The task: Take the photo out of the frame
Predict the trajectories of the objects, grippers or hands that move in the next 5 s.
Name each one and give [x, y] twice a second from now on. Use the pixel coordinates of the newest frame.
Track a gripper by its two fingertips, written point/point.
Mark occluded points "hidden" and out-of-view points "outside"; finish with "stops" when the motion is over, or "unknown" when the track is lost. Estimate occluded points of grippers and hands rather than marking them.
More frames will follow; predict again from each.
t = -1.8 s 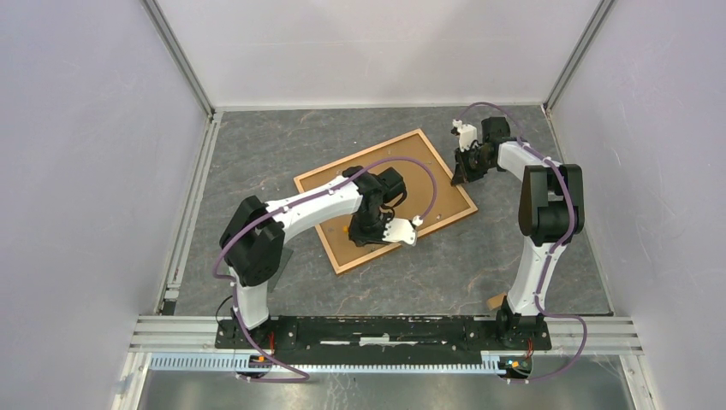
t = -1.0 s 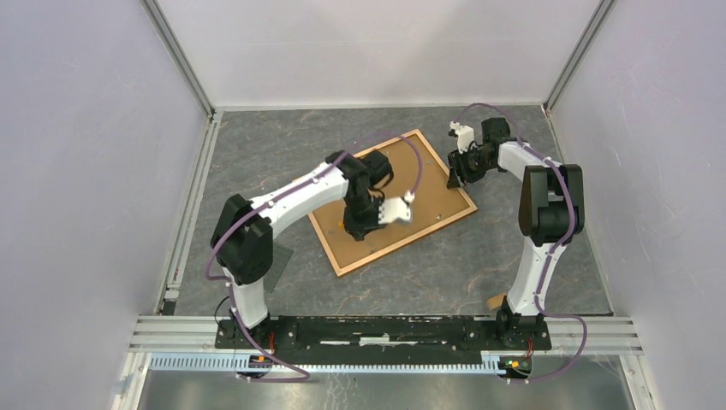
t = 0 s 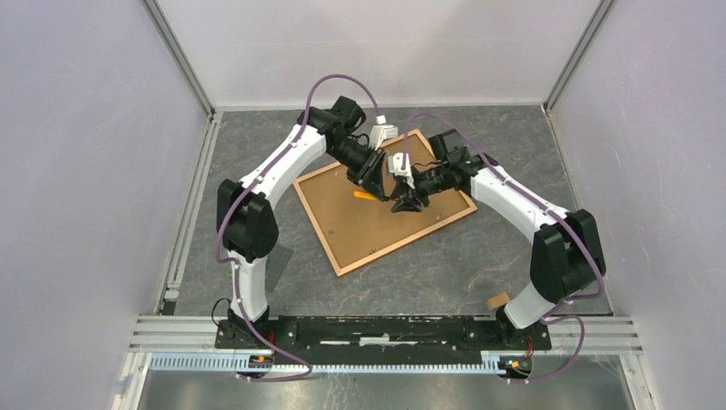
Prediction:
orange-handled screwdriver: [373, 197] [383, 189] hidden hidden hidden hidden hidden hidden hidden [368, 233] [365, 229]
robot's left gripper: [382, 198]/[384, 199] [368, 184]/[377, 185] [376, 183]/[381, 183] [373, 190]/[375, 191] [376, 229]/[378, 232] [371, 231]/[373, 235] [370, 237]/[371, 241] [370, 239]/[372, 243] [371, 239]/[372, 243] [368, 234]/[369, 238] [365, 229]/[366, 233]
robot's right gripper: [391, 209]/[390, 198] [384, 195]/[384, 195] [383, 192]/[383, 192] [406, 195]/[411, 183] [452, 190]/[462, 184] [457, 195]/[467, 189] stops

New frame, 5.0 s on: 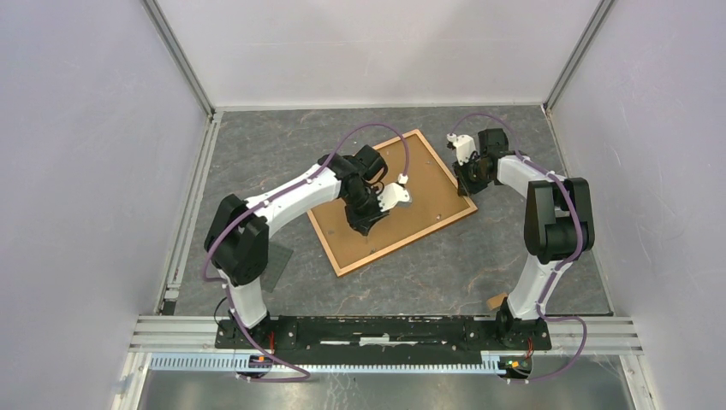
robot's left gripper: [365, 229]/[366, 233] [371, 228]/[371, 232] [372, 238]/[372, 242] [372, 242]/[371, 246] [367, 241]/[366, 245] [358, 235]/[357, 239] [355, 233]/[355, 238] [360, 241]/[359, 245] [359, 242]/[358, 247] [357, 240]/[356, 244] [353, 235]/[351, 239]

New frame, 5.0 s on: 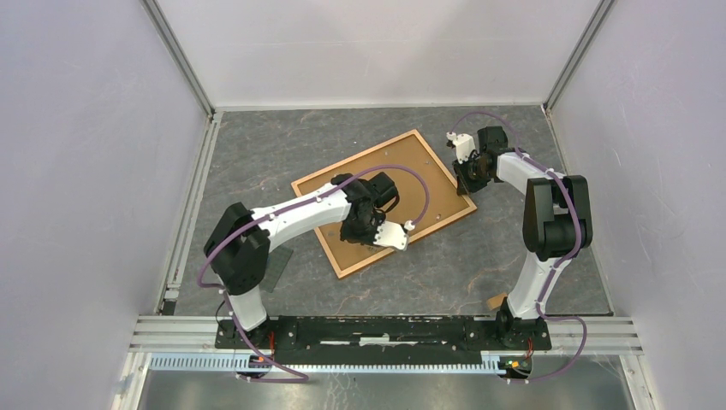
orange-handled screwdriver: hidden hidden [380, 181] [387, 185] [388, 175] [376, 145] [326, 158] [266, 180] [261, 191] [260, 197] [260, 197]
robot's left gripper: [352, 236]/[351, 240] [355, 219]/[355, 223] [371, 187]/[373, 190] [383, 196]/[385, 198] [370, 172]/[384, 171] [372, 126]/[378, 123] [331, 132]/[333, 131] [267, 171]/[270, 171] [261, 187]/[265, 187] [258, 192]/[269, 192] [251, 188]/[276, 189]
robot's right gripper: [461, 192]/[463, 191] [458, 193]/[466, 188] [441, 177]/[448, 164] [401, 197]/[401, 182] [390, 178]/[390, 178] [375, 151]/[375, 151] [381, 161]/[392, 147] [419, 154]/[441, 136] [422, 161]/[442, 144] stops

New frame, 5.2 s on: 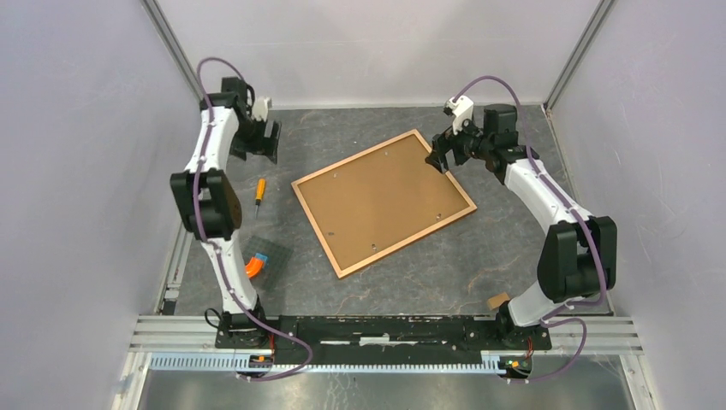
wooden picture frame: [383, 199] [383, 199] [383, 199] [384, 198] [396, 191] [410, 184] [415, 181] [420, 175] [425, 151] [428, 120] [412, 111]
brown backing board: [383, 199] [383, 199] [383, 199] [384, 198] [396, 191] [410, 184] [415, 181] [420, 175] [425, 151] [428, 120] [411, 113]
robot's left gripper: [249, 159]/[277, 162] [323, 173]/[342, 188] [356, 243]/[364, 264] [365, 256]/[368, 263] [376, 253]/[376, 253] [399, 239]/[399, 239] [407, 235]/[407, 235] [403, 219]/[416, 236] [359, 165]/[382, 176] [329, 150]/[354, 156] [311, 141]/[336, 144]
robot's right gripper: [427, 158]/[448, 140] [452, 153]/[477, 139] [463, 176]/[485, 170] [459, 173]/[479, 173] [452, 203]/[470, 209] [441, 205]/[451, 217] [438, 198]/[441, 208] [439, 200]/[440, 204] [446, 169]/[448, 170] [457, 147]/[461, 146] [456, 138]/[461, 133]

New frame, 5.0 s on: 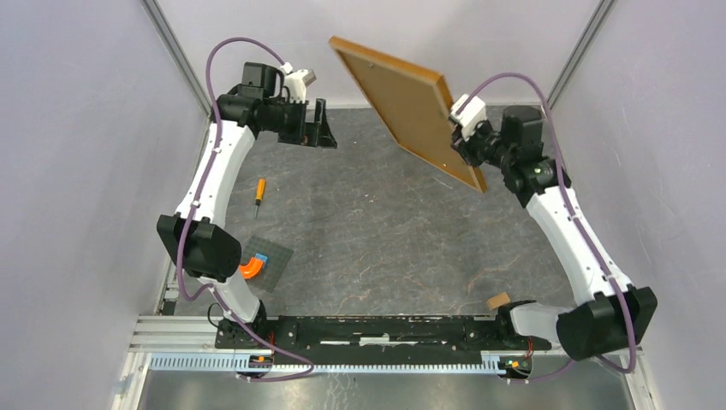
wooden picture frame: [411, 111] [365, 143] [380, 188] [394, 197] [405, 203] [404, 205] [404, 205] [402, 206] [395, 211] [387, 205] [386, 200]
brown backing board: [410, 113] hidden hidden hidden [390, 213] [390, 213] [390, 213] [390, 213] hidden hidden hidden
photo of a potted plant: hidden hidden [380, 189] [387, 201] [391, 211] [391, 211] [391, 211] [391, 211] [392, 212] [387, 205] [386, 200]
robot's left gripper: [310, 142]/[334, 144] [270, 122]/[292, 119] [300, 118]/[300, 102] [301, 115]/[295, 99] [301, 142]/[306, 128] [284, 188]/[306, 191] [321, 151]/[341, 161] [330, 167]/[347, 177] [319, 196]/[332, 204] [311, 206]/[325, 214] [321, 233]/[334, 239]
robot's right gripper: [453, 142]/[458, 136] [422, 180]/[425, 173] [411, 223]/[412, 215] [429, 247]/[428, 239] [418, 255]/[416, 238] [416, 280]/[412, 248] [437, 242]/[454, 215] [443, 256]/[468, 254] [431, 250]/[452, 251] [427, 223]/[447, 225] [428, 195]/[448, 192]

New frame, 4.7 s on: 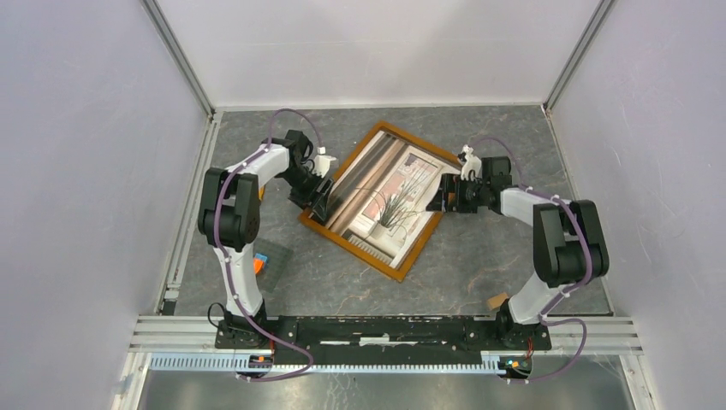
wooden picture frame: [383, 199] [388, 200] [388, 200] [388, 200] [388, 200] [388, 197] [388, 193] [388, 191] [388, 187] [389, 181] [389, 179]
robot's left gripper: [312, 212]/[326, 219] [326, 244]/[339, 250] [322, 233]/[339, 241] [342, 211]/[352, 235] [372, 241]/[372, 265] [373, 252]/[373, 258] [371, 241]/[371, 256] [368, 234]/[369, 262] [369, 232]/[370, 253] [368, 218]/[373, 242] [371, 227]/[373, 255]
robot's right gripper: [427, 209]/[447, 209] [428, 195]/[447, 191] [426, 197]/[445, 191] [441, 200]/[461, 193] [440, 224]/[459, 220] [439, 227]/[458, 223] [439, 227]/[457, 223] [439, 229]/[456, 225] stops

